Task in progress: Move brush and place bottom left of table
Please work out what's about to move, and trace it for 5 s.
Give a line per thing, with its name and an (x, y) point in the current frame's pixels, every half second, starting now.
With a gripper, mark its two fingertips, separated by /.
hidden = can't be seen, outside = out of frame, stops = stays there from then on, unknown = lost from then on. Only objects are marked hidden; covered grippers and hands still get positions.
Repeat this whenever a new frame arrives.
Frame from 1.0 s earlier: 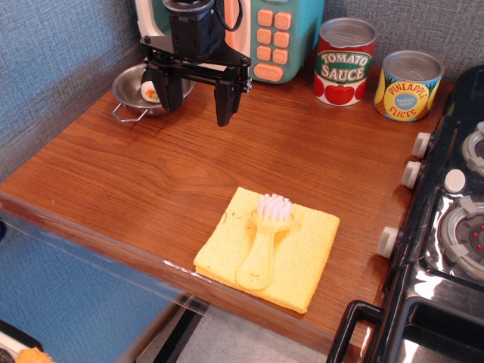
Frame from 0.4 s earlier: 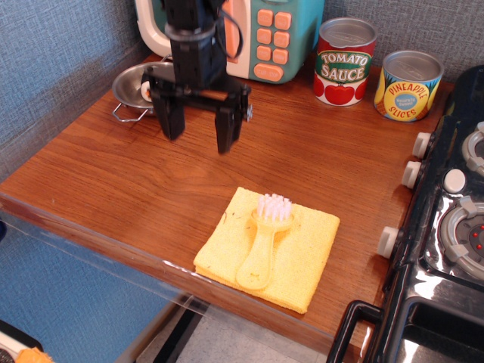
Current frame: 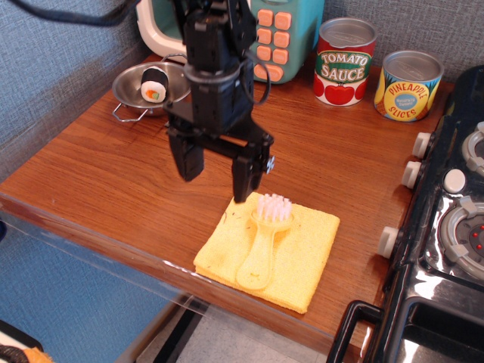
yellow scrub brush: (265, 240) (265, 240) (265, 240) (265, 238) (264, 228) (232, 179) (157, 120) (102, 118) (85, 134) (78, 145) (76, 166)
black robot gripper: (189, 180)/(241, 201) (205, 206)/(257, 234) (219, 221)/(271, 253) (233, 231)/(279, 260) (244, 239)/(269, 253) (210, 191)/(236, 200) (138, 134)/(165, 140) (82, 132)/(104, 139) (67, 147)/(86, 155) (59, 154)/(82, 163) (49, 155)/(93, 169)

